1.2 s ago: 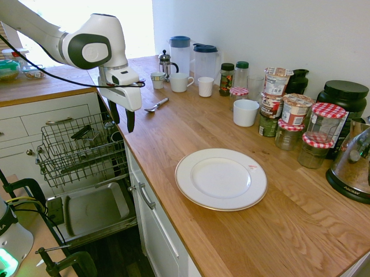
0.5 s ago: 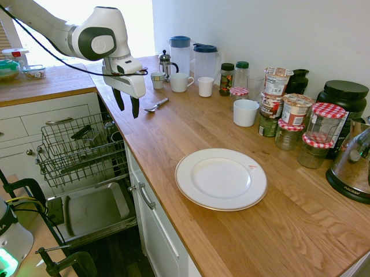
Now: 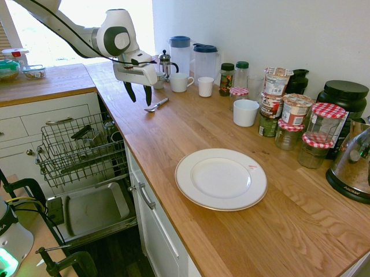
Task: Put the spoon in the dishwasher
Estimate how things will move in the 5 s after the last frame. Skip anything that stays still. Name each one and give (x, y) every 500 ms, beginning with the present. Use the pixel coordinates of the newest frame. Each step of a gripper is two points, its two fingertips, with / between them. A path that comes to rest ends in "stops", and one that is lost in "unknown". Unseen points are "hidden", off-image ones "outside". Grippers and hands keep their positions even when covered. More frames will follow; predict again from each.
metal spoon: (157, 106) (157, 106) (157, 106) (157, 106) (157, 106) (156, 105) (156, 104) (148, 100) (127, 96) (111, 105) (80, 113)
gripper: (151, 104)/(137, 101) (163, 106)/(149, 104) (165, 108)/(151, 106) (165, 110)/(150, 107) (164, 110)/(151, 107) (160, 110)/(153, 108) (156, 108)/(154, 108) (150, 101)/(150, 101) (125, 98)/(125, 98) (109, 107)/(109, 107) (76, 116)/(76, 116)

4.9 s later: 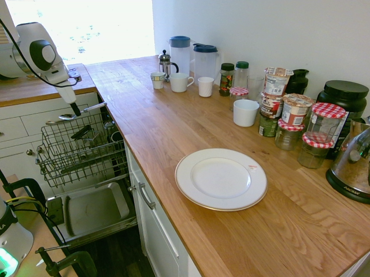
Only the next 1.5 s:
metal spoon: (82, 111) (76, 129) (79, 149) (81, 158)
gripper: (80, 114)/(80, 114) (70, 135)/(70, 134) (77, 154)/(77, 154) (79, 160)/(79, 160)

